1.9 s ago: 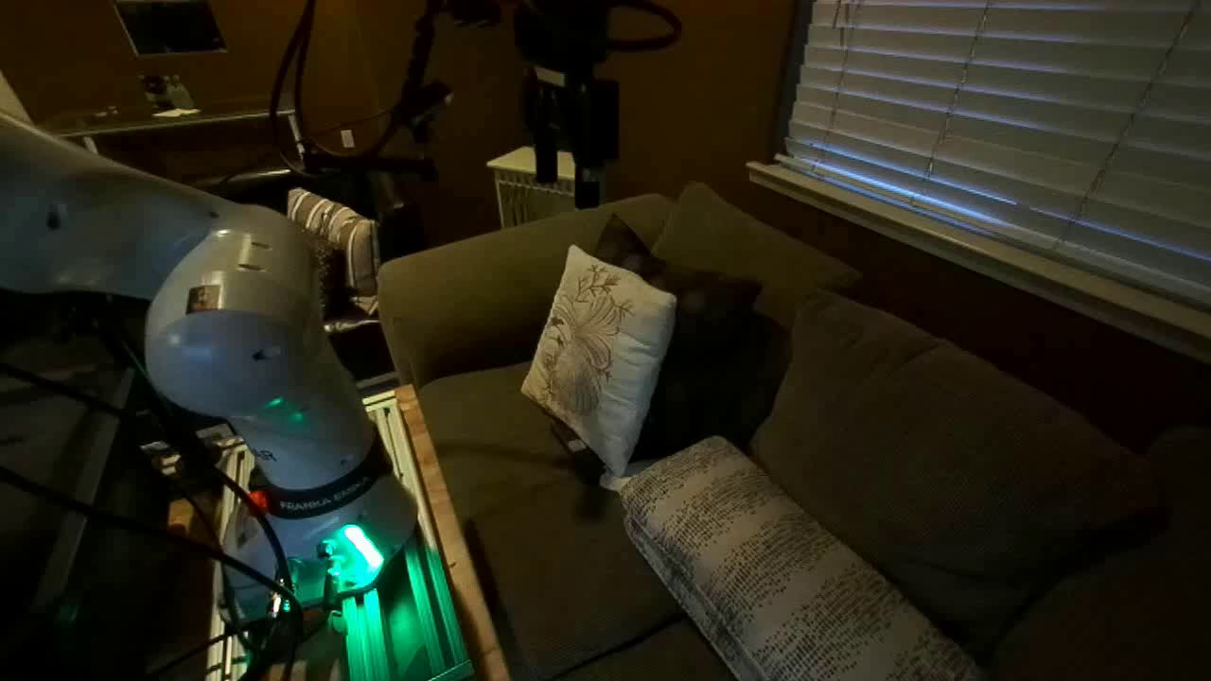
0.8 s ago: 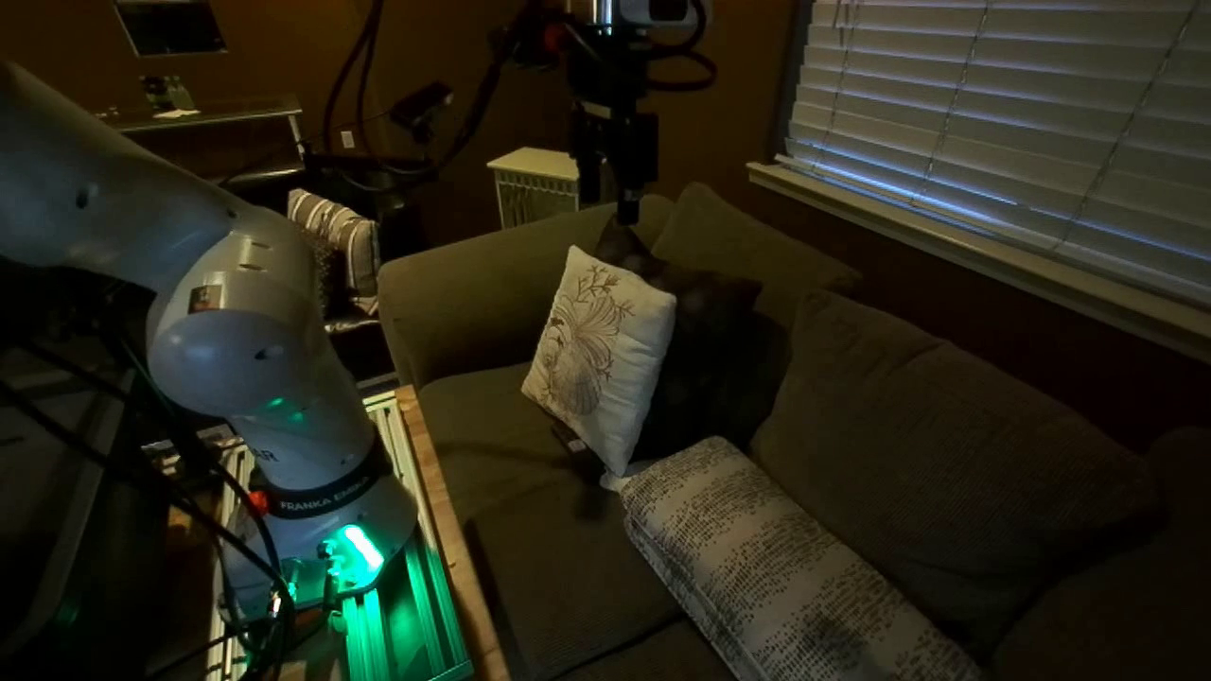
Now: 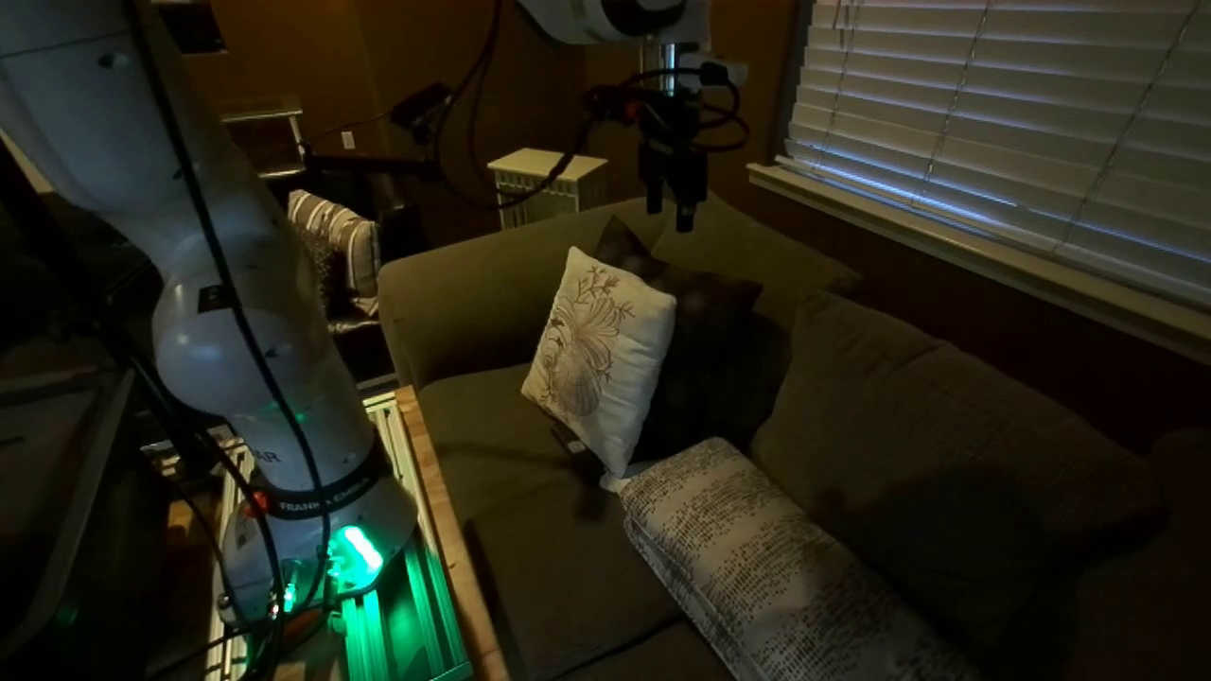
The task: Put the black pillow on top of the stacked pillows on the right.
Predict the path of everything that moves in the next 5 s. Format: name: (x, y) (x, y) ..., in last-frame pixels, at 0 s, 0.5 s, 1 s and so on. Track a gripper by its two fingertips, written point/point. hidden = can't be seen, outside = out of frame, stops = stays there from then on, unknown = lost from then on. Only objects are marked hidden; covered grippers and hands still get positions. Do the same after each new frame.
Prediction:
black robot gripper: (655, 212)/(685, 231) (663, 214)/(693, 233) (671, 215)/(701, 234) (692, 221)/(718, 241) (698, 234)/(718, 256) (699, 241)/(718, 265) (706, 250)/(723, 274) (710, 260)/(725, 285) (708, 266)/(722, 291) (711, 274)/(722, 297) (715, 280)/(724, 299)

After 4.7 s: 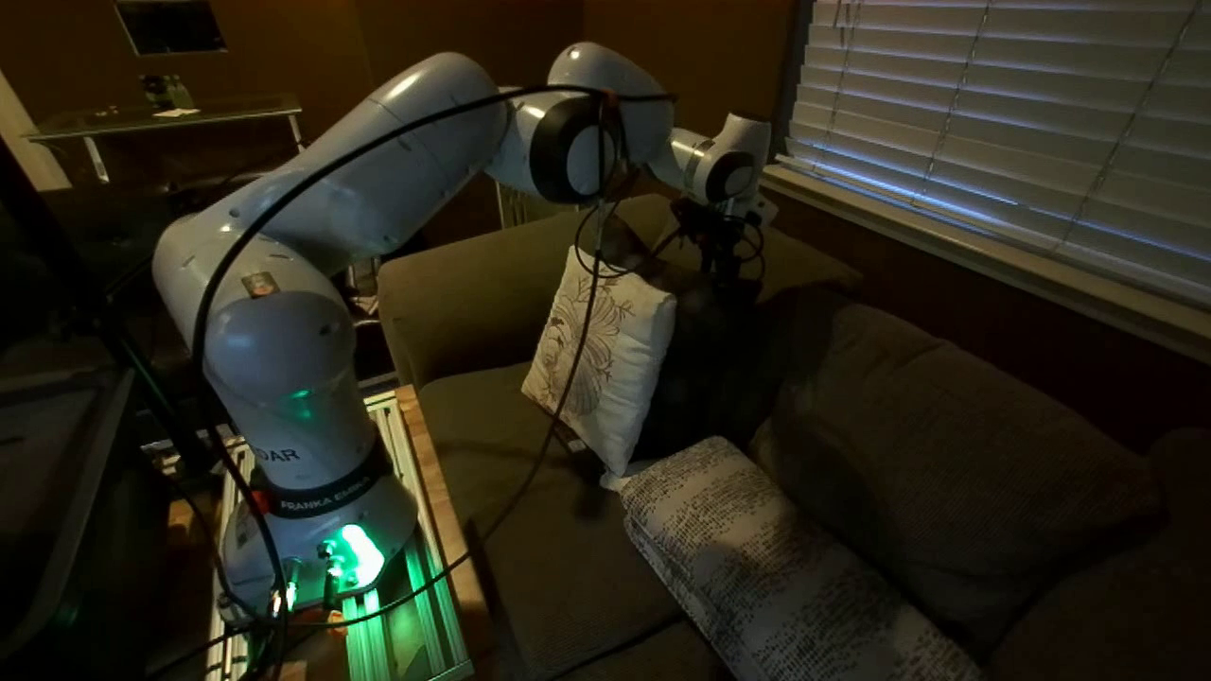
black patterned pillow: (677, 352) (677, 352) (677, 352) (680, 345) (683, 338) (686, 331) (696, 326) (705, 321) (713, 320) (718, 326) (723, 331)
black robot gripper: (713, 278)/(723, 301) (717, 282)/(725, 297) (721, 286)/(727, 293) (722, 265)/(727, 272) (722, 244)/(728, 251) (723, 224)/(729, 230) (725, 209)/(731, 214) (727, 194)/(733, 199) stops

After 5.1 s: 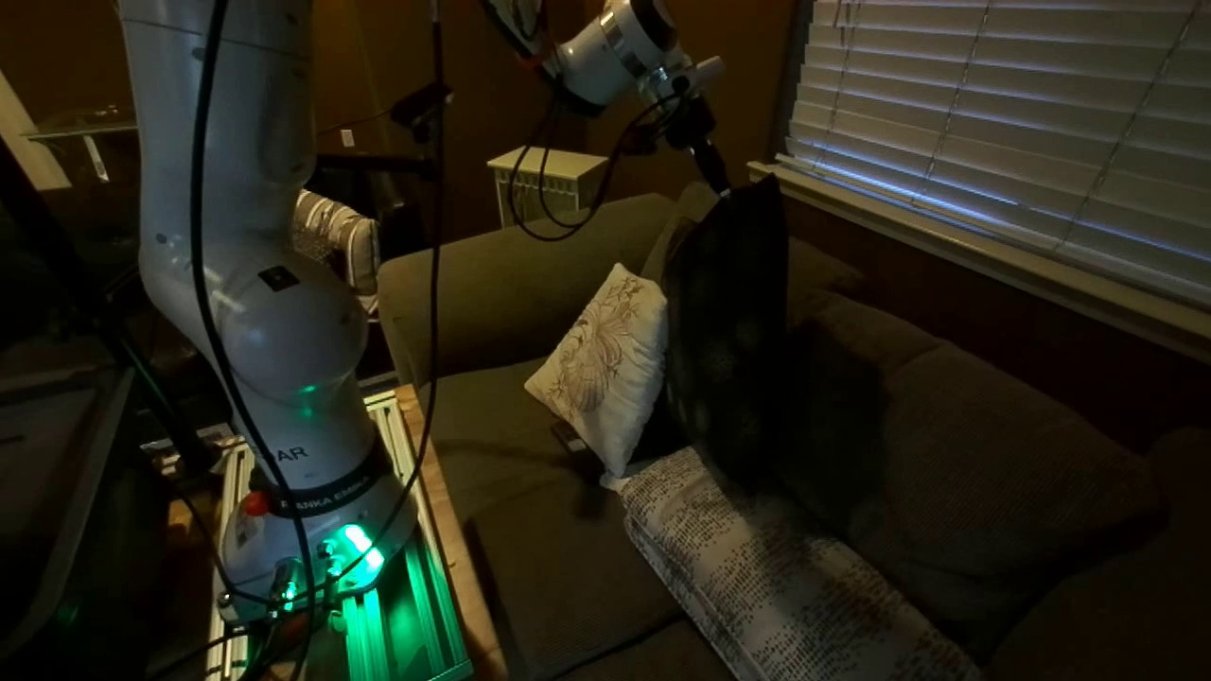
black patterned pillow: (725, 333) (743, 335) (761, 337) (773, 344) (785, 351) (801, 357) (809, 364) (813, 383) (836, 397) (857, 412) (870, 423)
black robot gripper: (723, 193)/(729, 197) (738, 186)/(744, 190) (753, 180)/(759, 183) (774, 183)/(779, 186) (794, 185)/(800, 188) (817, 184)/(823, 186) (824, 190)/(830, 192) (841, 223)/(846, 224) (875, 242)/(881, 244) (905, 260)/(911, 262) (925, 274)/(931, 276)

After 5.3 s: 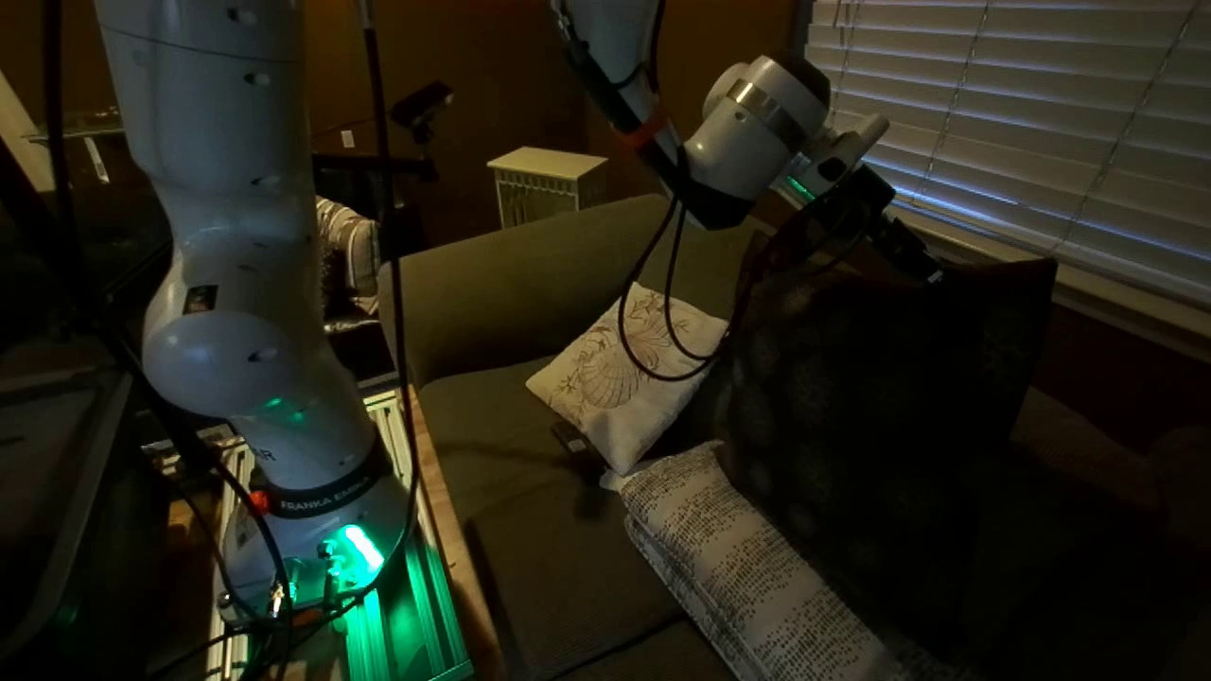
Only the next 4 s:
black patterned pillow: (876, 428) (887, 440) (894, 456) (902, 465) (911, 474) stops
black robot gripper: (939, 282)/(944, 284) (958, 301)/(964, 303) (963, 316)/(970, 319) (952, 311)/(975, 324) (940, 304)/(980, 327) (925, 283)/(958, 301) (909, 261)/(932, 271) (873, 248)/(887, 256) (837, 239)/(848, 246)

